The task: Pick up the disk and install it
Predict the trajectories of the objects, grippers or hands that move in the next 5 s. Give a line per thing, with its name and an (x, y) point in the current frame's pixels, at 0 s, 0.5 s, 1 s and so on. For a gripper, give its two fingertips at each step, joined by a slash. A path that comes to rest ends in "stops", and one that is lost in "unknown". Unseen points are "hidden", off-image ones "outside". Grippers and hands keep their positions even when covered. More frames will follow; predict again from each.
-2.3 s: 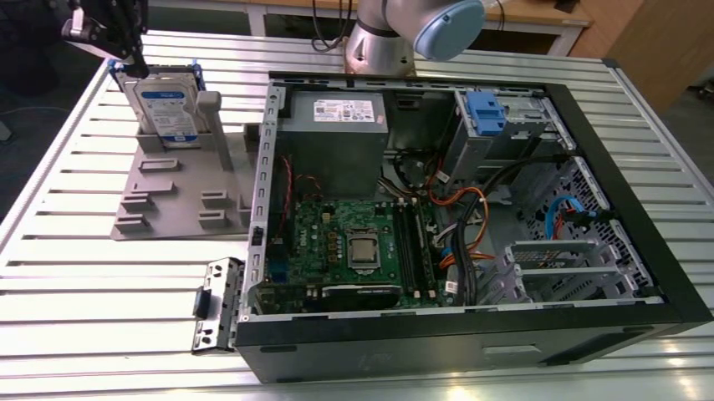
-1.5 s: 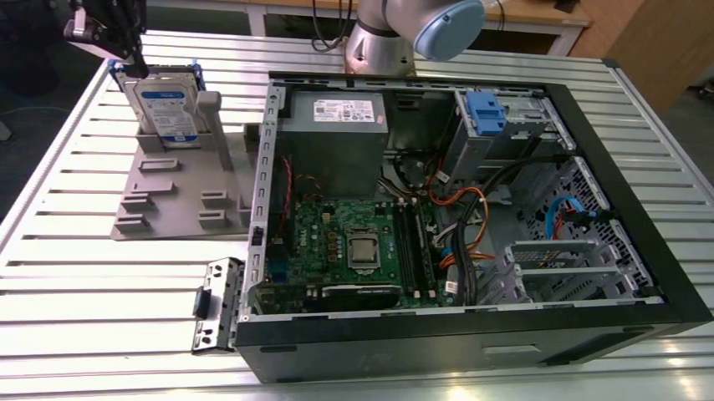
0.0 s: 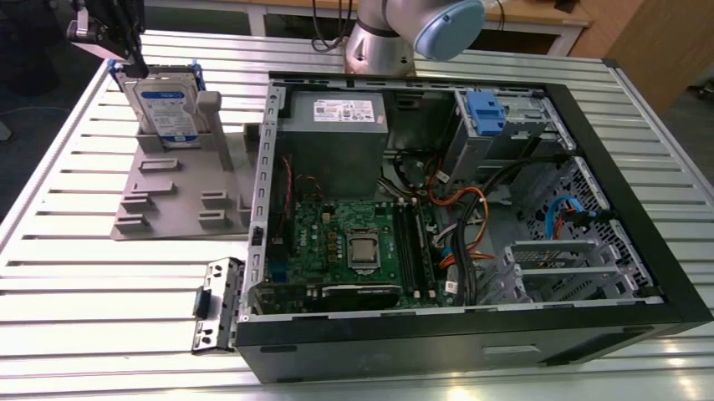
gripper: (140, 78)/(140, 78) (141, 77)/(139, 80) (144, 70)/(135, 86) (145, 67)/(133, 88) (145, 67)/(133, 88) (146, 67)/(133, 88) (146, 66)/(134, 88) stops

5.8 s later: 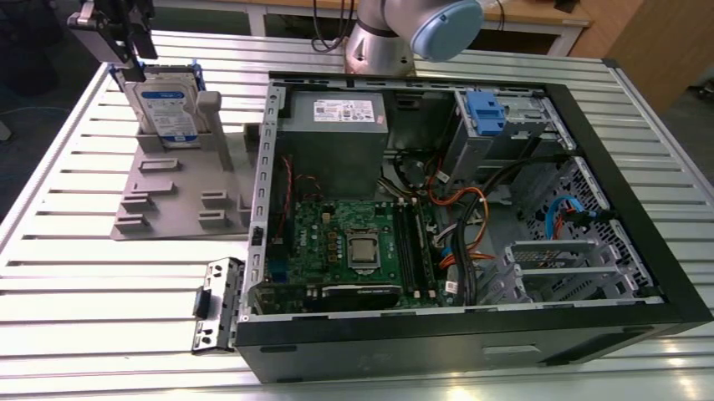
gripper: (150, 62)/(138, 83) (150, 62)/(139, 82) (151, 61)/(139, 82) (151, 61)/(140, 81) (153, 58)/(141, 79) (155, 54)/(143, 73) (156, 50)/(145, 70) (154, 49)/(143, 68) (153, 50)/(145, 70) (150, 56)/(143, 75) (152, 62)/(144, 82)

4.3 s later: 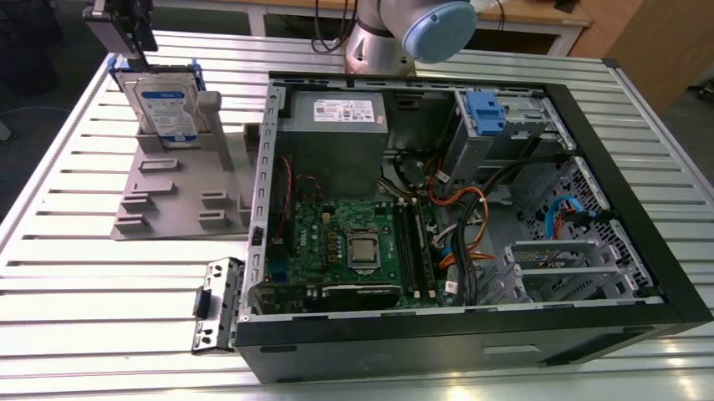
gripper: (151, 53)/(143, 73) (151, 59)/(143, 79) (152, 66)/(145, 85) (154, 72)/(148, 91) (156, 78)/(150, 97) (158, 83)/(152, 102) (160, 88)/(154, 107) stops

